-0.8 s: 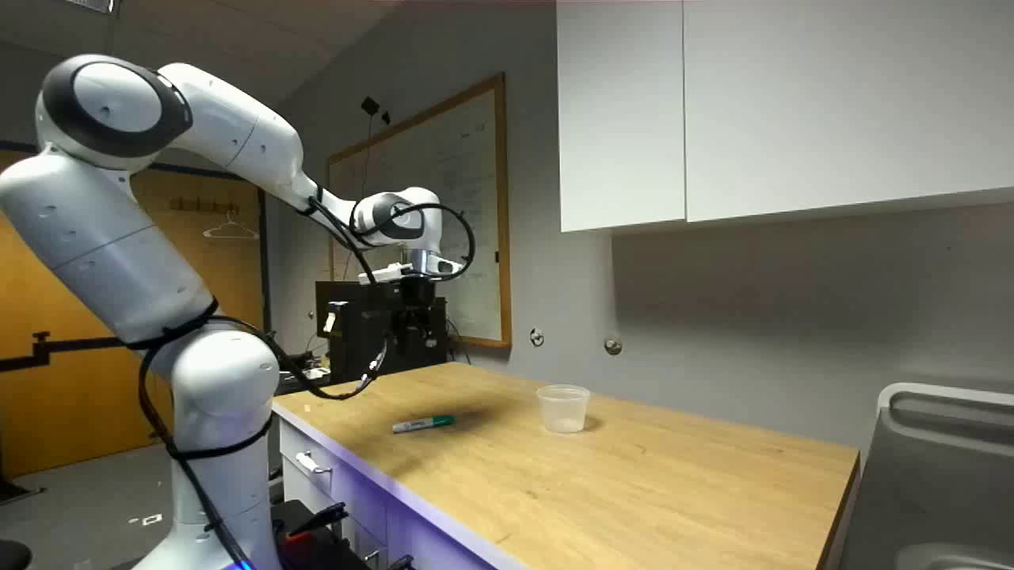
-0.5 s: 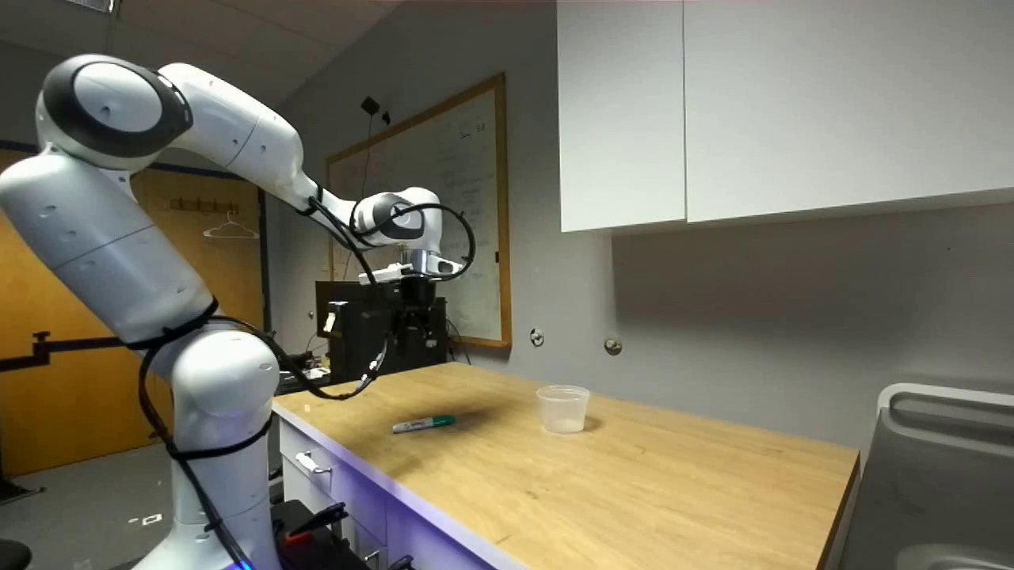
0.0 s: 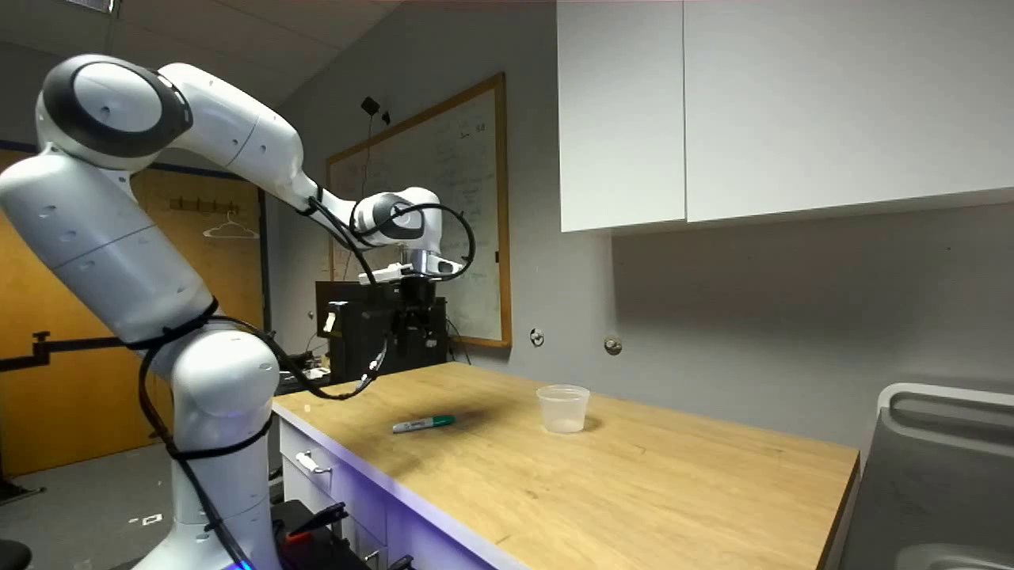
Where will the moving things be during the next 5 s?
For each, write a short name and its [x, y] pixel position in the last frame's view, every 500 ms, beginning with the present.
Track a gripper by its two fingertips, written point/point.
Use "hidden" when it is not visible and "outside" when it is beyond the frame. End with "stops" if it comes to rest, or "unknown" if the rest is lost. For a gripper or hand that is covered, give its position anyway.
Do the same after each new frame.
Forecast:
green-capped marker: [423, 423] [423, 423] [423, 423] [423, 423] [423, 423] [423, 423] [424, 420] [438, 384] [464, 346] [499, 329] [530, 332]
gripper: [428, 357]/[403, 356] [432, 367]/[407, 364] [433, 385]/[414, 381] [434, 404]/[417, 398] [437, 417]/[421, 410] [436, 423]/[427, 419] [435, 419]/[431, 418] [448, 384]/[444, 384] [474, 339]/[470, 340] [510, 320]/[506, 322] [546, 321]/[542, 322]

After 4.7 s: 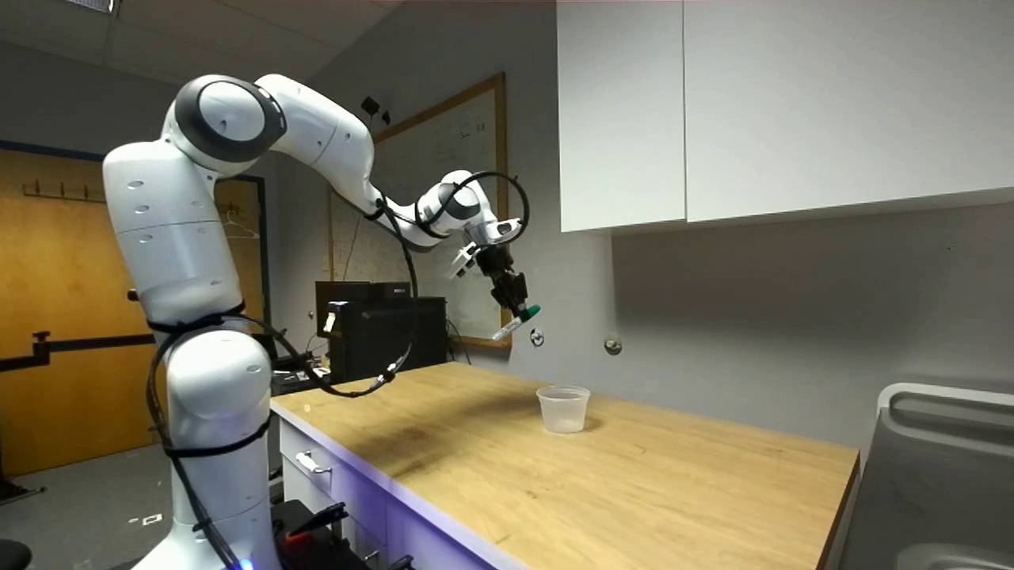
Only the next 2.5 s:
green-capped marker: [517, 323] [543, 340] [569, 357] [591, 370] [588, 383] [577, 396]
gripper: [527, 317]/[523, 319] [559, 330]/[555, 331] [581, 355]/[577, 356] [604, 366]/[599, 367] [602, 375]/[598, 376] [594, 378]/[583, 381]

